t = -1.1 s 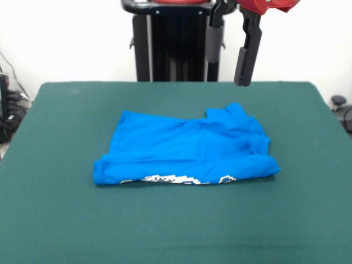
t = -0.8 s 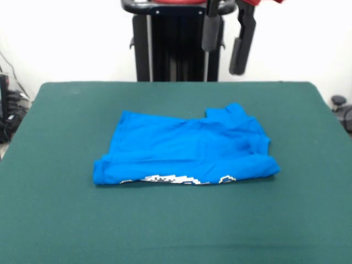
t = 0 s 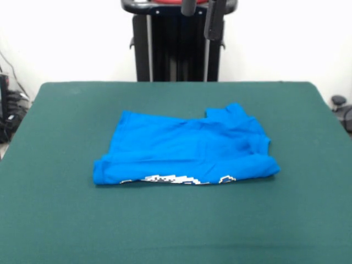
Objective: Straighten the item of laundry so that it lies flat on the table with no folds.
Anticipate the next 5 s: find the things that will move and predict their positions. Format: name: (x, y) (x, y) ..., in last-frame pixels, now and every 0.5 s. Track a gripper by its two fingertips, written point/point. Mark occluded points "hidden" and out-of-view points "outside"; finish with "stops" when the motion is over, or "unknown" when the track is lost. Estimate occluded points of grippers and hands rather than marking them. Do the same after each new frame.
gripper: (208, 38)/(191, 19) (208, 34)/(191, 16) (210, 50)/(192, 32) (212, 66)/(194, 48) (214, 76)/(196, 58) (224, 84)/(206, 66) (229, 91)/(211, 73) (244, 73)/(225, 56) (253, 53)/(232, 38) (251, 62)/(231, 46) (244, 75)/(225, 59)

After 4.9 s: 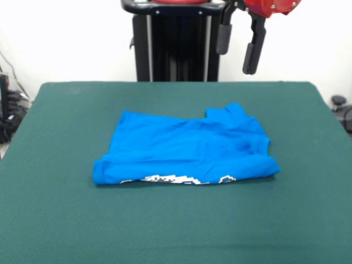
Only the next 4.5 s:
gripper: (245, 74)/(226, 58) (239, 85)/(220, 71) (236, 107)/(216, 92) (234, 121)/(215, 106) (232, 120)/(213, 105) (220, 115)/(202, 100) (219, 116)/(201, 101) (219, 118)/(202, 103) (218, 120)/(202, 104) (218, 136)/(202, 119)

